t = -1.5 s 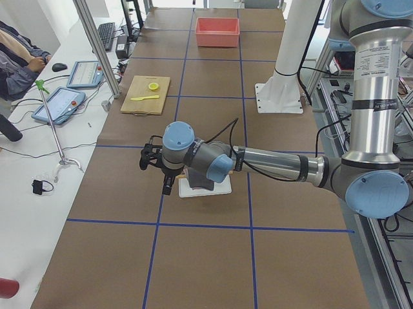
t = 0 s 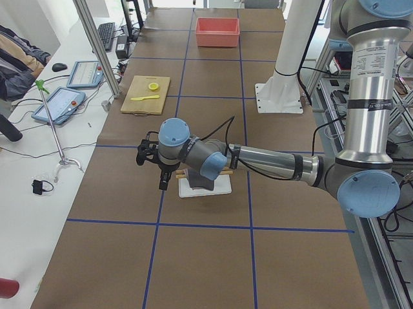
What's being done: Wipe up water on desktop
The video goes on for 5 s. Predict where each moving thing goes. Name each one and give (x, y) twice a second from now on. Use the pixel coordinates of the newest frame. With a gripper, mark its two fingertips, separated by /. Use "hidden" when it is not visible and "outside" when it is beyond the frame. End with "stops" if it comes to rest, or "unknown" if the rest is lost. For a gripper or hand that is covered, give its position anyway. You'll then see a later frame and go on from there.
dark grey cloth: (201, 179) (201, 179) (201, 179) (201, 179) (201, 179) (203, 179) (206, 179) (207, 178) (208, 178) (202, 164) (189, 134)
robot's left gripper: (164, 185)/(169, 165) (164, 179)/(168, 159) (171, 175)/(173, 155) (177, 177)/(176, 157) (186, 178)/(184, 159) (194, 176)/(191, 160) (202, 177)/(199, 164) (203, 177)/(202, 168) (204, 174)/(203, 171) (208, 169)/(208, 168) (196, 133)/(196, 133)
robot's right gripper: (195, 6)/(195, 1) (195, 6)/(195, 1) (194, 6)/(194, 1) (195, 7)/(195, 3) (196, 8)/(196, 3) (197, 9)/(196, 4) (197, 10)/(196, 5) (197, 11)/(196, 6) (197, 11)/(196, 6) (197, 11)/(196, 7) (196, 16)/(195, 11)

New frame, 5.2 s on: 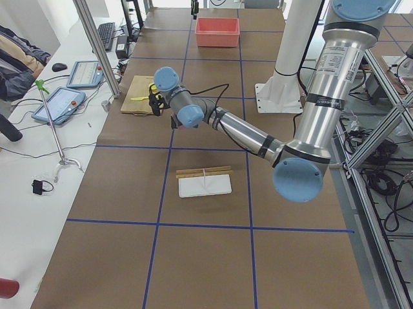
dark grey cloth: (183, 120) (185, 105) (188, 90) (190, 74) (196, 71) (201, 69) (206, 67) (206, 68) (207, 69) (212, 70) (217, 70)
robot's left gripper: (184, 113)/(184, 113) (178, 83)/(178, 82) (183, 70)/(183, 69) (189, 65)/(189, 64) (196, 62)/(196, 62) (201, 59)/(201, 59) (205, 57)/(205, 56) (206, 57)/(206, 57) (203, 57)/(202, 54) (189, 66)/(181, 52) (181, 78)/(174, 63)
robot's right gripper: (195, 20)/(193, 16) (196, 37)/(193, 33) (203, 49)/(198, 45) (210, 59)/(203, 54) (213, 65)/(206, 59) (213, 66)/(207, 60) (213, 66)/(207, 61) (211, 65)/(209, 64) (211, 65)/(211, 65) (214, 72)/(214, 72) (217, 67)/(217, 67)

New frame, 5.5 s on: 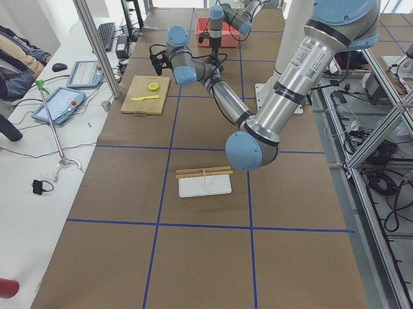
dark grey cloth: (213, 67) (211, 67) (209, 67) (211, 72) (215, 77) (217, 74) (216, 65) (216, 58) (215, 75) (215, 91) (213, 70)
robot's left gripper: (177, 83)/(170, 67) (175, 84)/(168, 69) (173, 87)/(166, 71) (167, 106)/(162, 89) (157, 140)/(159, 122) (159, 155)/(163, 137) (159, 157)/(163, 139) (155, 162)/(160, 144) (155, 163)/(160, 145) (154, 162)/(159, 144) (152, 162)/(157, 143)
robot's right gripper: (214, 65)/(214, 65) (212, 79)/(212, 78) (210, 71)/(210, 71) (210, 63)/(210, 63) (216, 72)/(216, 72) (216, 82)/(217, 82) (216, 63)/(216, 63) (217, 56)/(217, 56) (218, 76)/(218, 76) (215, 92)/(215, 92) (212, 74)/(212, 73)

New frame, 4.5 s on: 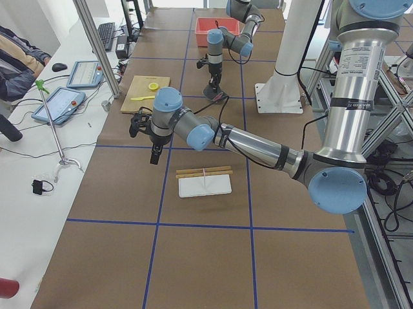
dark grey cloth: (215, 93) (213, 68) (210, 43) (209, 25) (211, 28) (212, 31) stops
robot's left gripper: (154, 162)/(159, 144) (152, 162)/(157, 143) (152, 163)/(156, 144) (151, 163)/(156, 145) (150, 162)/(154, 143) (148, 170)/(154, 151) (155, 176)/(162, 156) (163, 180)/(169, 160) (163, 181)/(169, 161) (167, 192)/(172, 171) (168, 196)/(172, 175)
robot's right gripper: (215, 92)/(215, 92) (212, 71)/(212, 71) (210, 46)/(210, 46) (213, 17)/(213, 17) (217, 14)/(217, 12) (213, 17)/(213, 12) (204, 15)/(204, 10) (203, 11)/(204, 7) stops

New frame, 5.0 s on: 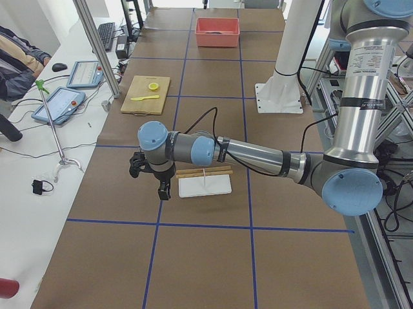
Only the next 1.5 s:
robot's left gripper: (168, 197)/(172, 176) (166, 191)/(169, 171) (166, 187)/(168, 166) (165, 186)/(167, 165)

